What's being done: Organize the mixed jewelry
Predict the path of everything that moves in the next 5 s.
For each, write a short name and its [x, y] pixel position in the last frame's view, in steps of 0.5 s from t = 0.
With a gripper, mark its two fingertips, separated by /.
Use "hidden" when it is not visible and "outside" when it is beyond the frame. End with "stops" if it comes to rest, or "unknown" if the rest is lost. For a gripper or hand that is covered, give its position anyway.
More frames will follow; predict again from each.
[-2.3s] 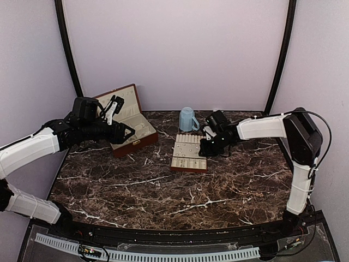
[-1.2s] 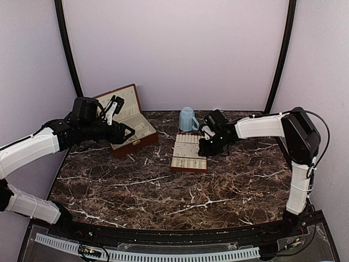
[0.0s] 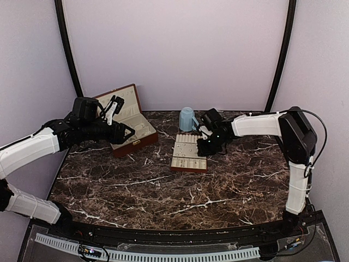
robot's left gripper: [125, 128]/[134, 132] [125, 128]/[134, 132] [125, 128]/[134, 132] [125, 128]/[134, 132] [125, 128]/[134, 132] [125, 128]/[134, 132] [124, 128]/[133, 132] [114, 120]/[125, 124] [118, 126]/[129, 130] [120, 136]/[131, 139] [119, 134]/[131, 137]
robot's right gripper: [199, 155]/[201, 155] [197, 155]/[199, 155] [196, 154]/[201, 152] [195, 151]/[200, 150] [199, 152]/[201, 152] [198, 153]/[200, 153] [198, 153]/[200, 153] [198, 147]/[204, 146] [203, 148]/[211, 147] [203, 160]/[211, 160] [203, 161]/[209, 161]

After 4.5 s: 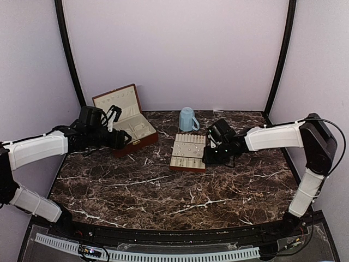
small jewelry tray with rings: [188, 152] [188, 152] [188, 153] [199, 149] [213, 148] [219, 148] stops
brown jewelry box with cream lining: [126, 122] [126, 122] [126, 122] [126, 122] [126, 122] [126, 122] [126, 122] [126, 122] [136, 132] [151, 146] [155, 151]
robot's left gripper: [120, 136]/[131, 139] [119, 134]/[131, 137] [119, 133]/[131, 136] [119, 133]/[131, 136] [121, 131]/[133, 134] [130, 132]/[139, 135] [137, 137]/[145, 141] [142, 140]/[145, 142] [154, 150]/[155, 152] [167, 174]/[168, 177] [170, 173]/[173, 179]
robot's right gripper: [203, 160]/[210, 160] [203, 162]/[208, 162] [205, 160]/[206, 160] [212, 157]/[213, 157] [230, 157]/[231, 157] [231, 155]/[238, 156] [230, 150]/[239, 152] [230, 149]/[240, 151] [232, 148]/[242, 150] [232, 155]/[242, 156] [220, 175]/[227, 174]

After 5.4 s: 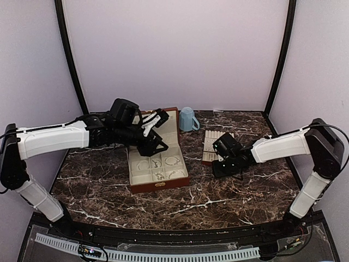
thin chain necklace: [205, 181] [205, 181] [205, 181] [206, 180] [207, 174] [206, 169] [205, 170] [205, 170] [205, 171] [206, 169] [201, 170]
robot's left gripper: [161, 140]/[167, 148] [150, 136]/[156, 143] [148, 137]/[155, 144] [153, 135]/[159, 141] [175, 142]/[181, 148] [196, 145]/[203, 151] [204, 153]/[210, 159] [207, 155]/[213, 161] [207, 163]/[211, 167] [202, 166]/[203, 167] [198, 159]/[199, 159]
robot's right gripper: [213, 173]/[220, 171] [213, 173]/[217, 172] [214, 173]/[214, 173] [216, 170]/[216, 170] [218, 156]/[218, 156] [219, 154]/[220, 154] [219, 153]/[219, 153] [218, 153]/[218, 153] [219, 152]/[219, 152] [222, 153]/[222, 153] [214, 166]/[216, 166]

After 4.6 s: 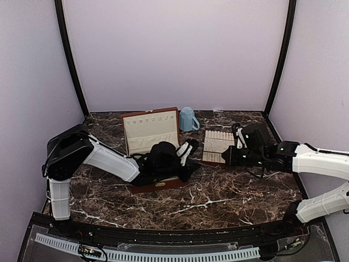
thin chain necklace: [206, 169] [201, 171] [198, 177] [194, 181] [190, 182] [189, 178] [195, 173] [199, 170] [200, 169] stops
robot's left gripper: [200, 165]/[200, 166] [198, 161]/[198, 161] [197, 167]/[197, 167] [193, 170]/[194, 170] [193, 169]/[193, 170] [193, 168]/[193, 168] [188, 161]/[190, 164] [192, 160]/[197, 166] [194, 148]/[200, 154] [196, 153]/[201, 157] [198, 161]/[202, 166]
robot's right gripper: [223, 155]/[223, 155] [213, 166]/[216, 166] [206, 171]/[211, 170] [197, 178]/[201, 175] [190, 177]/[194, 174] [186, 170]/[188, 169] [197, 156]/[197, 156] [202, 152]/[202, 152] [203, 152]/[203, 152] [204, 149]/[204, 149] [205, 149]/[205, 149]

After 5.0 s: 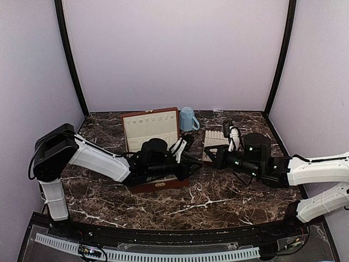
thin chain necklace: [201, 168] [201, 168] [201, 168] [201, 168] [201, 169] [199, 174] [195, 185] [192, 186] [191, 187] [190, 185] [191, 179]
robot's left gripper: [198, 161]/[202, 166] [200, 163]/[202, 165] [200, 163]/[202, 164] [202, 166]/[204, 168] [197, 161]/[197, 161] [194, 164]/[194, 164] [192, 174]/[192, 175] [191, 176]/[192, 176] [191, 176]/[192, 176] [191, 174]/[192, 174] [189, 168]/[191, 170]
robot's right gripper: [205, 149]/[205, 149] [205, 149]/[205, 149] [205, 149]/[205, 149] [205, 149]/[205, 149] [208, 150]/[208, 150] [206, 170]/[206, 170] [202, 182]/[207, 181] [194, 181]/[199, 179] [188, 180]/[193, 178] [188, 176]/[191, 175] [190, 168]/[191, 168]

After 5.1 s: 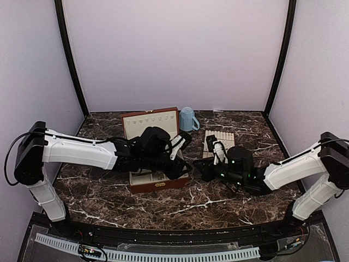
brown jewelry box with cream lining: [155, 151] [155, 151] [155, 151] [155, 151] [155, 151] [155, 151] [165, 162] [174, 173] [176, 177] [178, 181] [178, 181]
thin chain necklace: [192, 177] [189, 163] [187, 150] [184, 137] [185, 136] [184, 135] [192, 135] [199, 136] [193, 141] [188, 146] [182, 149]
robot's left gripper: [184, 164]/[191, 169] [147, 133]/[158, 140] [140, 138]/[146, 144] [143, 132]/[151, 142] [146, 139]/[152, 148] [148, 143]/[148, 144] [156, 155]/[157, 155] [169, 166]/[169, 166] [174, 170]/[174, 171] stops
robot's right gripper: [193, 162]/[194, 162] [191, 143]/[192, 143] [185, 125]/[186, 125] [183, 116]/[184, 115] [184, 115]/[185, 115] [185, 114]/[186, 114] [190, 115]/[191, 115] [200, 116]/[200, 116] [195, 119]/[196, 119] [188, 122]/[188, 122] [182, 129]/[182, 129]

